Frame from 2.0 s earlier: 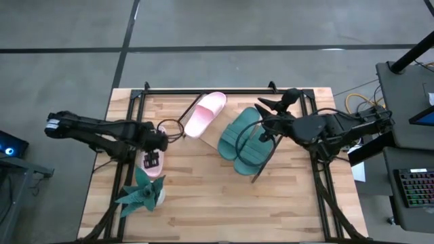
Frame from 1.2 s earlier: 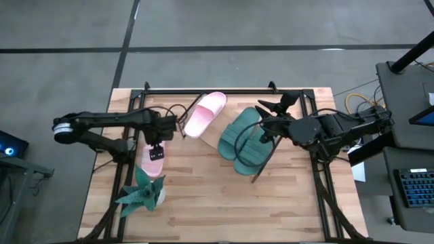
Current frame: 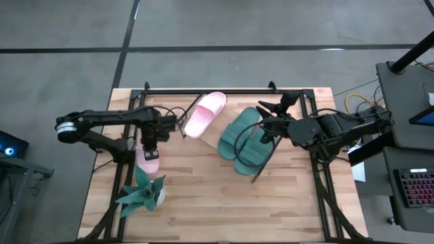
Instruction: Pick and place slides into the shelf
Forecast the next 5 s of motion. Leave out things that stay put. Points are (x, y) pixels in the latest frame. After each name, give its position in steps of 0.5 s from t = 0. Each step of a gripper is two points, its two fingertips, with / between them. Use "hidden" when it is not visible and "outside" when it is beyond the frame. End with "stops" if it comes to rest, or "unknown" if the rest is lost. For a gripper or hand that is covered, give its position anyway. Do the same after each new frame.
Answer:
pink slide sandal: (147, 148) (153, 128) (158, 108) (172, 104) (184, 110) (186, 113) (189, 116) (197, 121) (209, 126) (220, 131) (223, 138)
robot's left gripper: (150, 150)/(150, 150) (150, 125)/(150, 125) (156, 107)/(156, 107) (170, 102)/(170, 102) (183, 111)/(183, 111) (182, 115)/(182, 115) (185, 118)/(185, 118) (181, 117)/(180, 119) (171, 127)/(171, 130) (181, 126)/(181, 130) (189, 119)/(190, 132)
robot's right gripper: (256, 105)/(258, 102) (256, 105)/(258, 102) (255, 108)/(257, 104) (227, 141)/(226, 130) (208, 135)/(204, 134) (210, 130)/(206, 130) (210, 129)/(207, 128) (216, 130)/(216, 130) (245, 136)/(245, 135) (257, 140)/(257, 139) (255, 144)/(255, 144)

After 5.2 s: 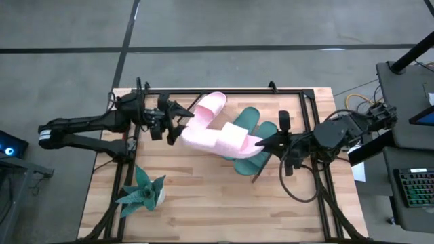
pink slide sandal: (222, 140) (225, 142) (226, 140) (226, 138) (227, 137) (224, 127) (218, 108) (217, 106) (223, 117) stops
robot's left gripper: (193, 115)/(195, 128) (193, 120)/(194, 133) (194, 123)/(193, 136) (195, 128)/(193, 141) (198, 128)/(198, 138) (196, 124)/(196, 126) (194, 119)/(194, 121) (203, 121)/(204, 122) (209, 135)/(210, 137) (211, 138)/(212, 139) (212, 134)/(213, 135)
robot's right gripper: (255, 146)/(255, 145) (256, 146)/(255, 145) (257, 144)/(257, 144) (258, 143)/(258, 143) (258, 144)/(257, 143) (259, 129)/(260, 124) (274, 105)/(279, 97) stops

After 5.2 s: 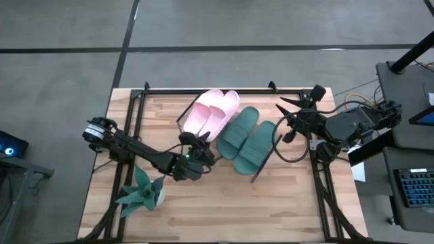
robot's left gripper: (210, 132)/(211, 133) (209, 132)/(209, 133) (211, 134)/(212, 136) (212, 133)/(214, 140) (209, 139)/(209, 150) (204, 126)/(205, 138) (213, 111)/(213, 122) (218, 100)/(217, 112) (216, 103)/(215, 115) (210, 105)/(210, 117) (214, 99)/(213, 110)

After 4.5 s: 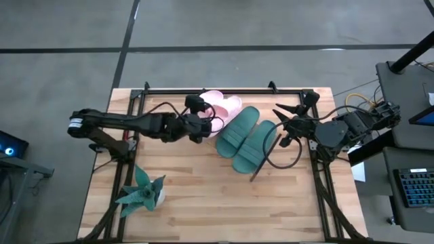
robot's left gripper: (210, 105)/(210, 117) (214, 99)/(213, 110) (220, 100)/(218, 109) (224, 98)/(222, 107) (222, 101)/(222, 102) (217, 102)/(217, 102) (215, 107)/(215, 107) (219, 109)/(219, 109) (220, 109)/(218, 116) (215, 117)/(213, 128) (201, 137)/(199, 144)

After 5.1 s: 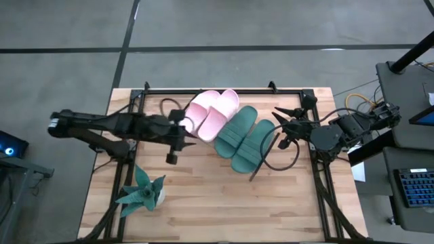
robot's left gripper: (198, 138)/(197, 142) (204, 111)/(204, 111) (222, 101)/(222, 101) (226, 97)/(226, 97) (226, 101)/(226, 101) (223, 99)/(223, 99) (225, 109)/(225, 109) (224, 114)/(224, 114) (218, 116)/(218, 116) (221, 116)/(221, 116) (219, 120)/(219, 120)

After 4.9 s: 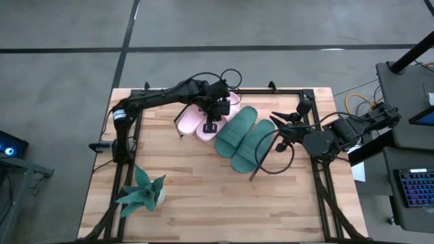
robot's left gripper: (219, 120)/(219, 120) (217, 116)/(217, 116) (217, 118)/(217, 118) (194, 124)/(194, 124) (174, 135)/(174, 135) (168, 147)/(168, 147) (170, 147)/(170, 147) (170, 146)/(170, 146) (170, 146)/(170, 146) (169, 149)/(169, 149) (170, 155)/(170, 155)
robot's right gripper: (270, 115)/(271, 113) (270, 115)/(271, 113) (270, 115)/(271, 113) (271, 119)/(272, 116) (270, 122)/(271, 120) (269, 125)/(270, 123) (259, 169)/(259, 168) (273, 157)/(273, 157) (277, 150)/(277, 150) (279, 155)/(279, 155) (278, 157)/(278, 157)

